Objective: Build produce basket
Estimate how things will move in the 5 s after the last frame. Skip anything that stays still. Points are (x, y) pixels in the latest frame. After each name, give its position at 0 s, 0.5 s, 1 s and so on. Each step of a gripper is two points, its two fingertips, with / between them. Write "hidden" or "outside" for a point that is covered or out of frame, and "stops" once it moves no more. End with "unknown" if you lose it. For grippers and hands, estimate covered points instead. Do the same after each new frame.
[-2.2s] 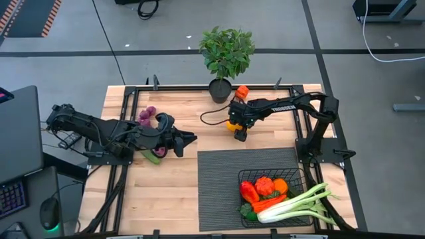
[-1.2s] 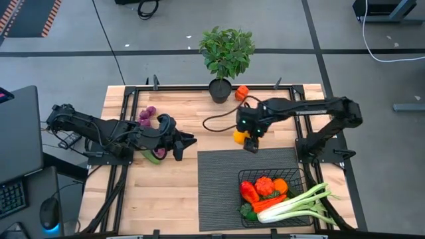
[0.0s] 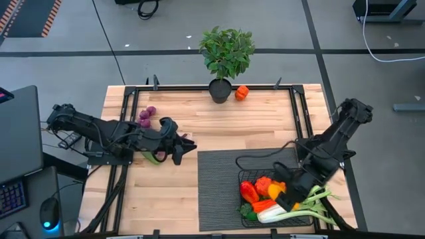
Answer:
robot's left gripper: (194, 143)/(197, 147) (194, 151)/(196, 154) (198, 151)/(200, 155) (215, 142)/(218, 144) (214, 131)/(217, 134) (213, 112)/(216, 113) (214, 108)/(216, 109) (214, 108)/(216, 108) (215, 120)/(217, 121) (214, 137)/(216, 138) (207, 126)/(208, 128)
robot's right gripper: (282, 205)/(289, 196) (286, 204)/(294, 190) (266, 187)/(278, 177) (239, 166)/(252, 157) (235, 144)/(246, 133) (235, 129)/(242, 118) (237, 122)/(243, 111) (241, 123)/(249, 113) (240, 126)/(250, 118) (237, 118)/(248, 110) (233, 112)/(244, 105)

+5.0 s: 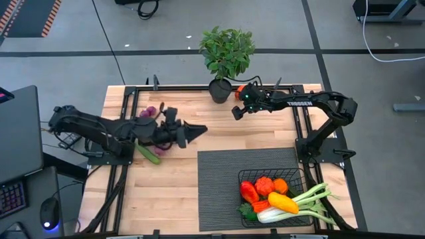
robot's left gripper: (207, 126)/(208, 128) (204, 115)/(205, 115) (204, 105)/(205, 106) (201, 99)/(201, 100) (198, 94)/(197, 95) (198, 94)/(197, 95) (198, 91)/(198, 92) (198, 90)/(198, 90) (198, 90)/(198, 91) (198, 91)/(198, 91) (199, 95)/(199, 95)
robot's right gripper: (233, 112)/(244, 105) (230, 109)/(242, 105) (231, 102)/(244, 102) (231, 97)/(243, 99) (232, 93)/(243, 96) (228, 96)/(239, 99) (230, 93)/(241, 96) (229, 98)/(239, 99) (232, 106)/(242, 106) (245, 109)/(258, 109) (248, 101)/(261, 104)

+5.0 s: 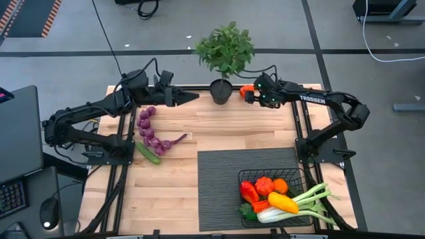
robot's left gripper: (199, 95)/(199, 95) (201, 101)/(200, 101) (201, 101)/(200, 102) (201, 106)/(201, 106) (201, 107)/(201, 109) (201, 106)/(201, 108) (199, 103)/(199, 105) (199, 107)/(198, 108) stops
robot's right gripper: (248, 101)/(261, 104) (250, 108)/(263, 110) (244, 97)/(256, 101) (239, 95)/(249, 100) (243, 89)/(253, 96) (245, 88)/(255, 96) (246, 88)/(254, 97) (246, 90)/(255, 98) (244, 92)/(253, 100) (244, 89)/(250, 96) (249, 86)/(254, 94)

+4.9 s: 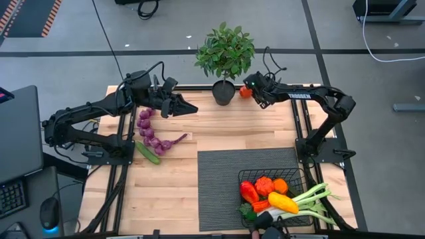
orange bell pepper: (246, 92) (246, 92) (245, 92) (243, 94) (242, 95) stops
robot's left gripper: (198, 109)/(197, 110) (198, 109)/(197, 110) (198, 109)/(197, 110) (198, 110)/(197, 112) (199, 117)/(197, 119) (198, 117)/(197, 119) (198, 119)/(197, 120) (198, 119)/(197, 121) (198, 119)/(197, 120) (198, 119)/(197, 120) (198, 111)/(197, 113)
robot's right gripper: (249, 87)/(254, 95) (248, 85)/(253, 93) (245, 86)/(253, 90) (242, 90)/(250, 97) (241, 90)/(250, 98) (243, 90)/(252, 99) (239, 86)/(246, 95) (238, 90)/(246, 98) (238, 95)/(245, 102) (238, 97)/(242, 101) (247, 101)/(250, 102)

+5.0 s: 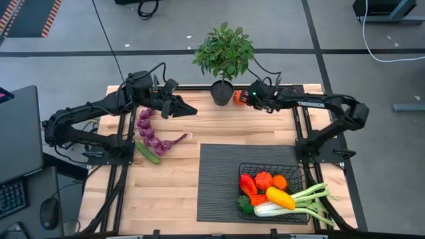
robot's right gripper: (247, 101)/(250, 102) (242, 107)/(250, 106) (235, 103)/(248, 100) (238, 97)/(251, 95) (235, 98)/(248, 96) (239, 99)/(245, 97) (243, 104)/(246, 103) (247, 105)/(249, 105) (248, 99)/(251, 98) (244, 95)/(257, 96) (239, 94)/(252, 97)

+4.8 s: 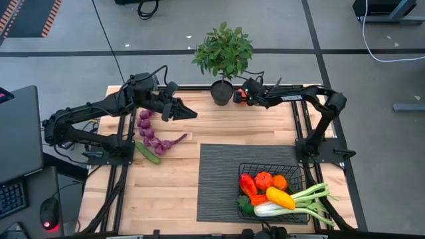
orange bell pepper: (244, 96) (244, 96) (244, 96) (245, 99) (247, 113) (264, 144) (292, 172) (296, 176) stops
robot's left gripper: (198, 115)/(197, 116) (198, 122)/(197, 124) (198, 123)/(197, 124) (198, 123)/(197, 124) (198, 117)/(197, 119) (192, 124)/(192, 127) (202, 147)/(203, 151) (206, 159)/(208, 163) (206, 166)/(208, 170) (205, 177)/(207, 182) (204, 184)/(206, 189)
robot's right gripper: (237, 97)/(250, 99) (237, 94)/(250, 97) (238, 93)/(249, 95) (238, 96)/(246, 98) (243, 109)/(252, 110) (257, 144)/(262, 145) (295, 176)/(300, 171) (293, 173)/(301, 164) (290, 173)/(299, 165) (285, 172)/(294, 164) (285, 171)/(293, 163)

